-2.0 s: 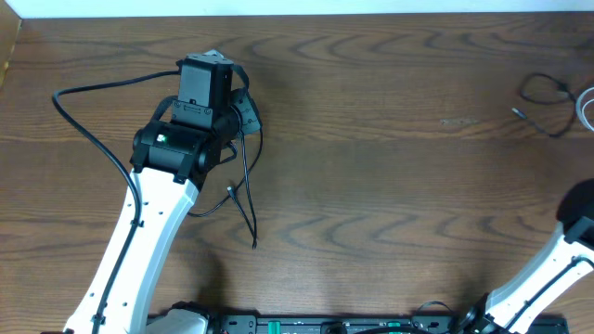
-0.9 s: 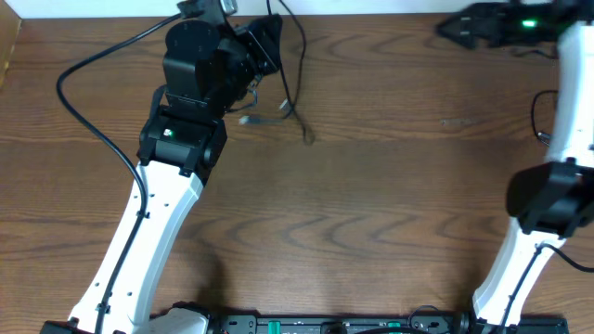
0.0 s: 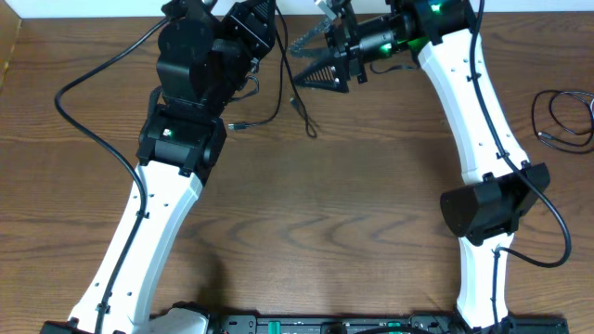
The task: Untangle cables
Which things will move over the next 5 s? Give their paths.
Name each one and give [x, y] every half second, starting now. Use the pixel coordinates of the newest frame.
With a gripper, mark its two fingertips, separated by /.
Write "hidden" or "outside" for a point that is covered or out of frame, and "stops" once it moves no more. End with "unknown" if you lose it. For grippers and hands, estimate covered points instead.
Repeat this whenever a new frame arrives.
black USB cable: [283, 83] [292, 97] [385, 74] hidden hidden [558, 132] [562, 113] stops
robot's left gripper: outside [291, 29]/[298, 23] [269, 74]/[285, 61] [264, 74]/[280, 61] [263, 79]/[280, 65] [263, 82]/[279, 69] [261, 83]/[280, 68] [227, 126]/[264, 98] [224, 130]/[262, 102] stops
robot's right gripper: [294, 79]/[291, 56] [289, 58]/[289, 58] [455, 7]/[455, 7] outside outside outside outside [498, 32]/[533, 43] [417, 62]/[474, 59] [423, 95]/[490, 90] [493, 71]/[565, 82]

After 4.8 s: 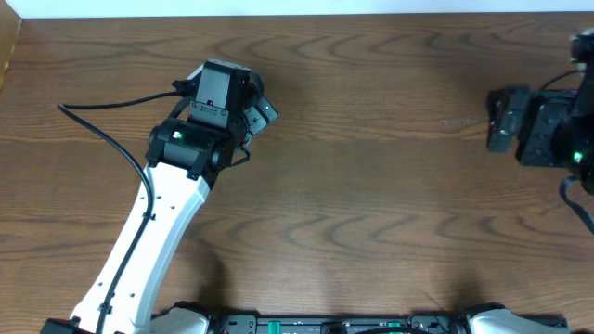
robot's left gripper: [224, 130]/[262, 102] [224, 131]/[262, 103] [224, 132]/[262, 104] [224, 132]/[262, 104] [224, 132]/[262, 104] [210, 140]/[252, 117] [183, 126]/[225, 105] [169, 161]/[216, 159] [177, 187]/[223, 188] [171, 188]/[218, 188] [171, 188]/[218, 188]
robot's right gripper: [489, 93]/[568, 99] [479, 123]/[541, 127] [453, 178]/[505, 178] [448, 185]/[497, 185] stops

